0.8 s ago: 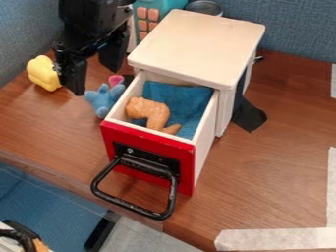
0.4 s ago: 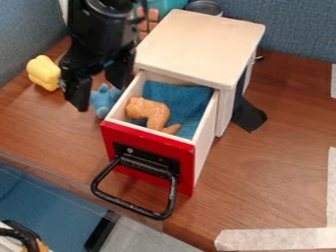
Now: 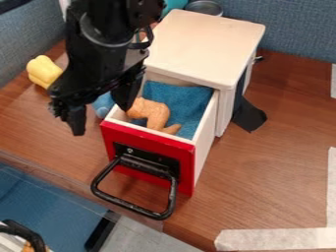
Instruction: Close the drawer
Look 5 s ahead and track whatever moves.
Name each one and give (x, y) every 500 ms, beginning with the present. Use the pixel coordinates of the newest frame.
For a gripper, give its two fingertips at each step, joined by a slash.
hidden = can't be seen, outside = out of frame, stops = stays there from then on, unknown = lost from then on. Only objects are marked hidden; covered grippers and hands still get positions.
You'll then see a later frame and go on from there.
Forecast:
red-fronted drawer with black handle: (160, 135) (160, 135) (160, 135) (160, 135) (160, 135) (160, 135) (161, 133) (163, 128) (167, 118) (175, 104) (179, 96)
black robot gripper: (78, 135)/(125, 110) (71, 183)/(129, 160) (67, 215)/(130, 203) (65, 223)/(125, 226) (64, 229)/(119, 240) (64, 237)/(118, 249) (66, 231)/(116, 242) (69, 228)/(116, 236) (81, 216)/(129, 223) (99, 191)/(145, 196) (105, 183)/(149, 186)

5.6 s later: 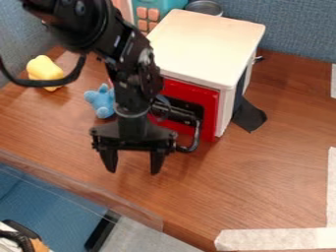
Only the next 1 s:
black robot gripper: (112, 172)/(154, 174) (105, 174)/(151, 177) (98, 176)/(147, 180)

